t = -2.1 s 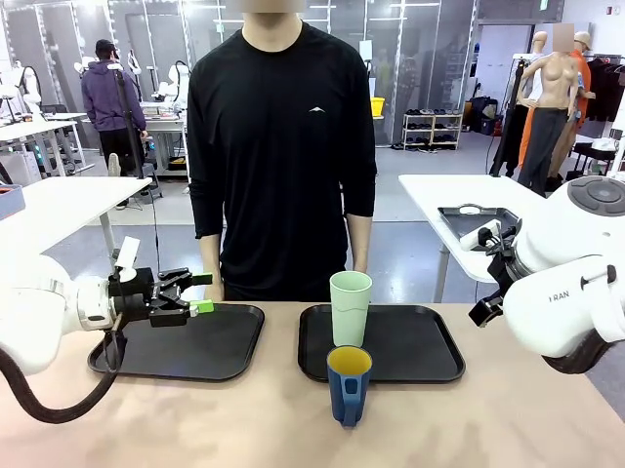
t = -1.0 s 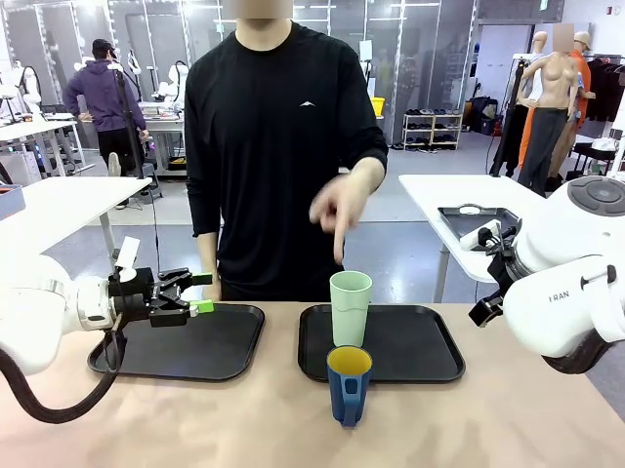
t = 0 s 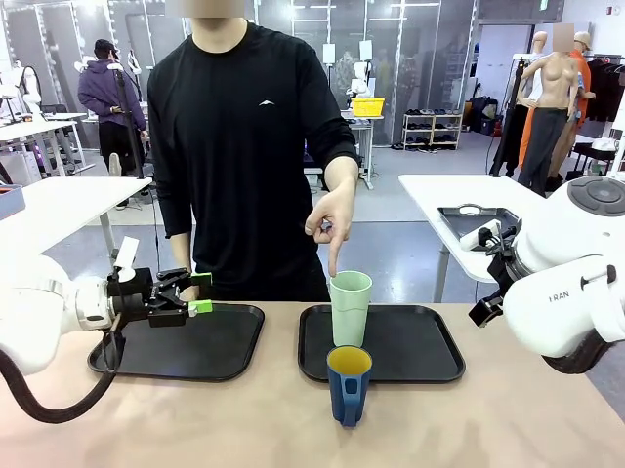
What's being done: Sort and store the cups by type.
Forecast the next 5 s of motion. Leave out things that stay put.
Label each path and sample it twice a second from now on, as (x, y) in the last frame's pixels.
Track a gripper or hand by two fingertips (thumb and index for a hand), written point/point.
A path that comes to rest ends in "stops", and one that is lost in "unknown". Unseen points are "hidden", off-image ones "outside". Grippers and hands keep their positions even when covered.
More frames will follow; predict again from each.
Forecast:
hand on the left: (196, 310)/(189, 324) (205, 312)/(199, 325) (213, 313)/(207, 326) (215, 313)/(209, 327) stops
hand on the right: (309, 233)/(332, 276) (314, 238)/(336, 282) (318, 242)/(338, 287) (320, 243)/(339, 288) (322, 244)/(340, 288) stops
robot's left gripper: (212, 306)/(212, 279) (184, 331)/(189, 299) (146, 350)/(154, 314) stops
robot's right gripper: (518, 303)/(480, 322) (513, 300)/(476, 321) (515, 290)/(481, 316) (509, 300)/(503, 340) (512, 301)/(523, 344) (508, 301)/(519, 343) (477, 331)/(493, 372) (437, 357)/(455, 401) (410, 360)/(425, 402) (399, 359)/(411, 398) (400, 359)/(412, 397)

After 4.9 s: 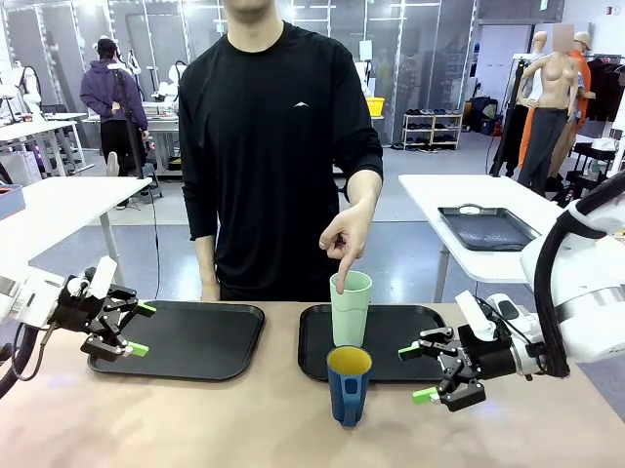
blue mug with yellow interior: (349, 384) (349, 384) (349, 384) (349, 384) (349, 384) (349, 384) (348, 385) (348, 387) (345, 379) (344, 371) (344, 373)
hand on the right: (323, 248)/(340, 292) (321, 248)/(338, 293) (321, 249)/(338, 295) (321, 249)/(338, 295) (322, 250)/(338, 296) (322, 250)/(339, 296) (316, 226)/(323, 251) (305, 185)/(298, 175) (351, 292)/(355, 307) (356, 291)/(363, 307) (359, 294)/(364, 310)
robot's right gripper: (400, 359)/(412, 397) (397, 359)/(407, 396) (375, 363)/(384, 398) (360, 368)/(370, 403) (344, 371)/(355, 406) (334, 373)/(346, 407) (327, 379)/(337, 406) (326, 389)/(333, 405) (322, 377)/(333, 404) (319, 366)/(330, 396) (320, 368)/(331, 398)

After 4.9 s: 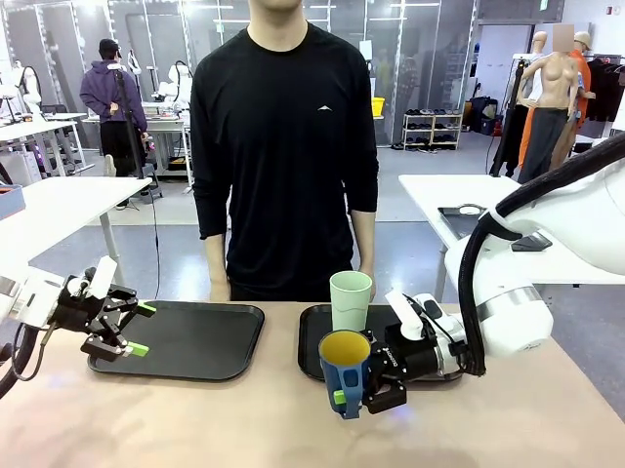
blue mug with yellow interior: (345, 372) (341, 373) (299, 368) (247, 355) (206, 340) (191, 327) (189, 316) (191, 323) stops
hand on the left: (228, 312)/(222, 326) (222, 309)/(215, 322) stops
hand on the right: (360, 293)/(365, 309) (355, 296)/(359, 312) (350, 297)/(354, 313) stops
robot's right gripper: (320, 367)/(331, 398) (320, 368)/(331, 398) (279, 365)/(284, 393) (225, 348)/(223, 373) (193, 334)/(184, 357) (183, 321)/(168, 340) (187, 309)/(169, 326) (193, 317)/(175, 333) (199, 320)/(181, 336) (202, 319)/(183, 335) (206, 320)/(181, 340)

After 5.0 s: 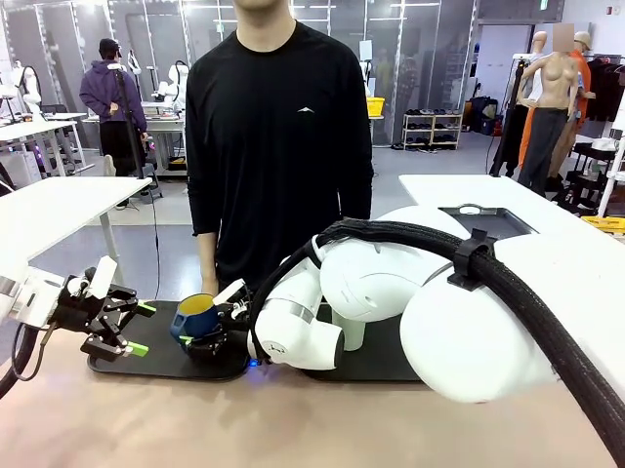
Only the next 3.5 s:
hand on the left: (218, 309)/(211, 323) (217, 309)/(210, 323) (217, 309)/(210, 323) (217, 309)/(210, 323) (216, 309)/(209, 323) (212, 309)/(205, 322) (209, 308)/(202, 322) (205, 308)/(198, 322)
hand on the right: (350, 298)/(353, 314) (350, 298)/(353, 314) (349, 298)/(352, 314) (348, 298)/(351, 314) (348, 298)/(351, 314) (344, 298)/(347, 314) (340, 298)/(343, 314) (336, 298)/(340, 314)
robot's right gripper: (206, 320)/(181, 340) (210, 318)/(184, 338) (209, 318)/(184, 338) (210, 319)/(184, 338) (214, 320)/(188, 340) (222, 326)/(197, 346) (232, 331)/(207, 352) (236, 336)/(212, 360)

